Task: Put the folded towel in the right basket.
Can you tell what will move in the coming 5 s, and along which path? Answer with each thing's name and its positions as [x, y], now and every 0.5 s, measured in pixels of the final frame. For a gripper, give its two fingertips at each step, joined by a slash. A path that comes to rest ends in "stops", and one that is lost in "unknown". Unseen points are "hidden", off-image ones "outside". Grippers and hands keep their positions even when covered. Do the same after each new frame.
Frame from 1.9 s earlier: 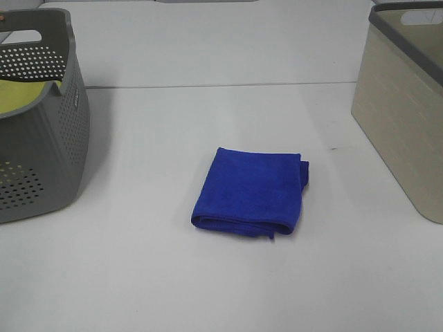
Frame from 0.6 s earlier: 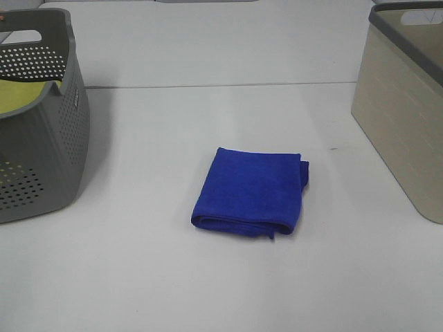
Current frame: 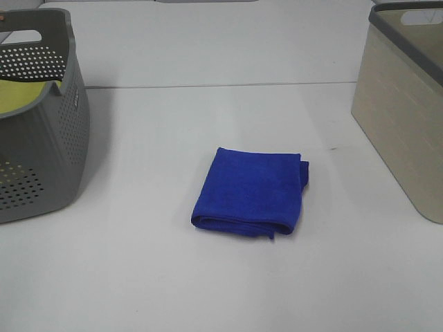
black robot gripper: outside outside outside outside outside [344, 47]/[379, 67] [329, 87]/[362, 103] [310, 142]/[341, 151] [305, 157]/[334, 164] [304, 152]/[332, 159] [309, 124]/[339, 131]

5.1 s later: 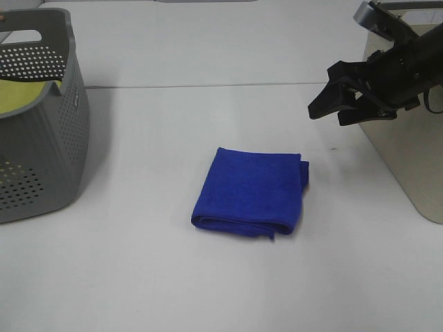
folded blue towel: [251, 192] [251, 192] [251, 192] [242, 193] [229, 194] [222, 184] [236, 148] [376, 58] hidden hidden hidden
black robot gripper: [311, 117]/[341, 124] [267, 135]/[296, 134] [272, 170]/[316, 172] [258, 192]/[308, 195] [229, 205]/[280, 205] [237, 198]/[250, 194] [251, 150]/[262, 147] outside outside outside outside

